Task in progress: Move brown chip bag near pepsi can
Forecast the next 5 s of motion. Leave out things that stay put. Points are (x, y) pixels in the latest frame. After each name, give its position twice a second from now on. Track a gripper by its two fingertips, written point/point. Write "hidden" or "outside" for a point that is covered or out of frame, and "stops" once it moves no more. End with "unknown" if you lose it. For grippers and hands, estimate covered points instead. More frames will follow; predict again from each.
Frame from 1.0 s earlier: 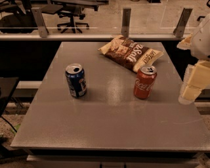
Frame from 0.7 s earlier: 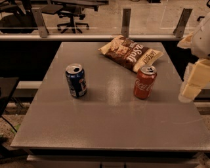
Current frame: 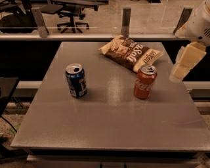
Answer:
brown chip bag: (130, 53) (130, 53) (130, 53) (130, 53) (130, 53) (130, 53) (130, 53) (129, 53) (128, 53) (121, 52) (112, 52)
robot gripper: (174, 80)/(176, 35) (167, 67)/(175, 33) (159, 60)/(171, 32) (151, 56)/(165, 32) (147, 55)/(160, 33) (141, 58)/(154, 37) (136, 60)/(147, 41) (133, 61)/(143, 45) (133, 60)/(138, 51) (128, 57)/(130, 54) (121, 57)/(123, 54)

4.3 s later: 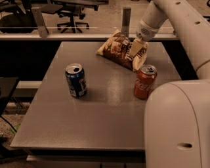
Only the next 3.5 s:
brown chip bag: (123, 51) (115, 52) (107, 53) (97, 56) (90, 62) (89, 66) (89, 69) (89, 70)
robot gripper: (131, 57)/(133, 54) (123, 57)/(125, 54) (115, 57)/(117, 54) (107, 59)/(109, 56) (100, 64)/(102, 62) (99, 66)/(100, 63) (98, 71)/(101, 61) (97, 75)/(102, 58)

